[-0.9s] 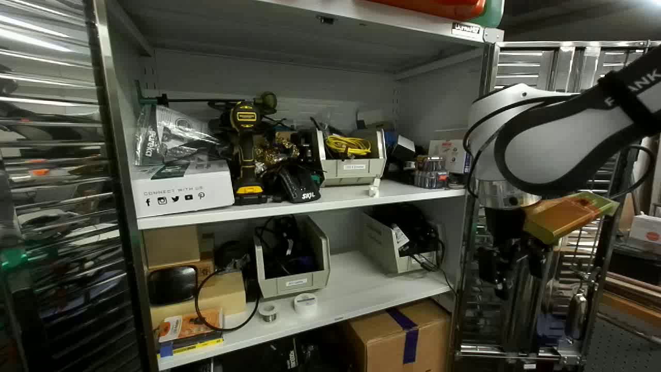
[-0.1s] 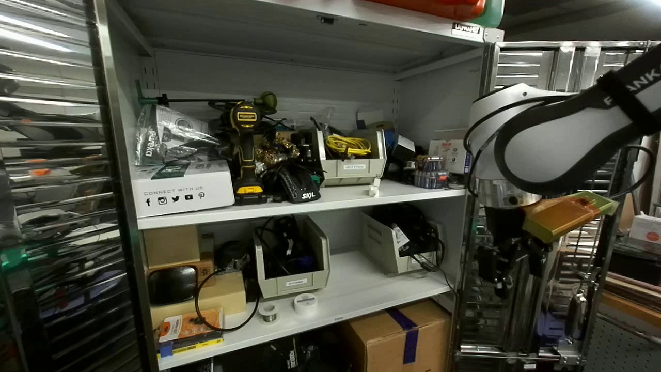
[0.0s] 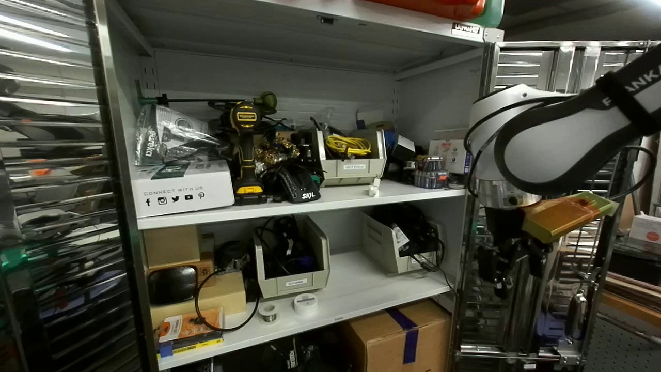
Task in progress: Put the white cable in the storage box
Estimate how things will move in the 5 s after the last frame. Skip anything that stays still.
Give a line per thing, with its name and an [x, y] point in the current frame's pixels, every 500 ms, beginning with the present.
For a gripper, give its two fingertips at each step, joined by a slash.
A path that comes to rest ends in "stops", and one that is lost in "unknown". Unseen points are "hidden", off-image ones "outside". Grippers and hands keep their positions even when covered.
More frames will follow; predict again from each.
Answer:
white cable: [374, 188] [374, 188] [374, 188] [374, 188] [374, 188] [374, 188] [381, 186] [384, 183] [383, 173] [392, 153] [373, 150]
gripper: [534, 277]/[502, 296] [495, 261]/[458, 270] [439, 222]/[404, 225] [408, 192]/[375, 192] [399, 192]/[367, 191] [387, 194]/[365, 194] [386, 194]/[376, 194] [389, 189]/[379, 191] [385, 178]/[375, 180] [397, 154]/[387, 154] [378, 150]/[368, 150]

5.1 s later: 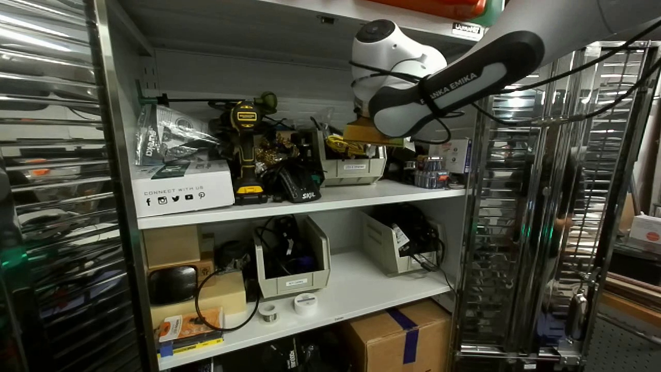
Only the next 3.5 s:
white cable: [370, 150] [357, 136] hidden hidden hidden hidden hidden hidden
gripper: [375, 150]/[366, 149] [361, 135]/[352, 133] [363, 144]/[351, 142] [362, 136]/[336, 132] [362, 141]/[333, 140] [374, 148]/[343, 154] [405, 180]/[372, 191] [458, 195]/[428, 211]

